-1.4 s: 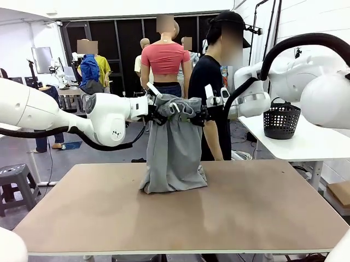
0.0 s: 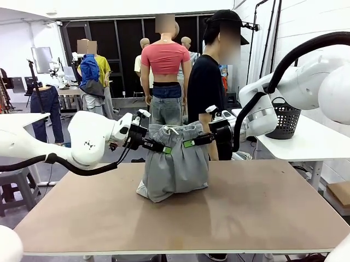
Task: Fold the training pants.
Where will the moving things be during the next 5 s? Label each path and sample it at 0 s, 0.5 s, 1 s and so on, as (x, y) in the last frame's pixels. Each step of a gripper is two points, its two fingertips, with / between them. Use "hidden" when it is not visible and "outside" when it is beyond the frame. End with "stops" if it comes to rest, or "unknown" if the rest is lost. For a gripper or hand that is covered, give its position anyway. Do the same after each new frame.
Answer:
gray training pants: (174, 162) (175, 169) (175, 176) (176, 183) (174, 187) stops
robot's left gripper: (171, 152)/(170, 152) (172, 152)/(171, 152) (174, 167)/(173, 167) (171, 181)/(171, 181) (166, 182)/(166, 182) (165, 183)/(164, 183) (165, 183)/(165, 183) (167, 176)/(167, 177) (168, 176)/(167, 176) (169, 178)/(168, 179) (170, 179)/(170, 179)
robot's right gripper: (184, 144)/(184, 144) (183, 145)/(183, 145) (187, 159)/(187, 159) (186, 173)/(187, 172) (181, 174)/(182, 174) (179, 175)/(179, 175) (178, 176)/(178, 175) (180, 172)/(180, 171) (181, 171)/(181, 170) (182, 174)/(181, 174) (182, 175)/(181, 174)

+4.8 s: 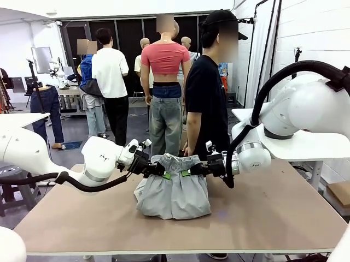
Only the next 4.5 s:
robot's left gripper: (170, 179)/(170, 179) (171, 177)/(170, 177) (171, 176)/(170, 176) (171, 179)/(171, 179) (170, 181)/(169, 181) (165, 180)/(161, 184) (158, 173)/(149, 181) (142, 164)/(130, 172) (139, 160)/(127, 168) (139, 161)/(127, 169)
robot's right gripper: (182, 175)/(181, 174) (182, 173)/(182, 173) (182, 172)/(182, 172) (183, 176)/(182, 175) (182, 177)/(181, 176) (191, 177)/(188, 173) (200, 175)/(193, 167) (211, 169)/(203, 162) stops

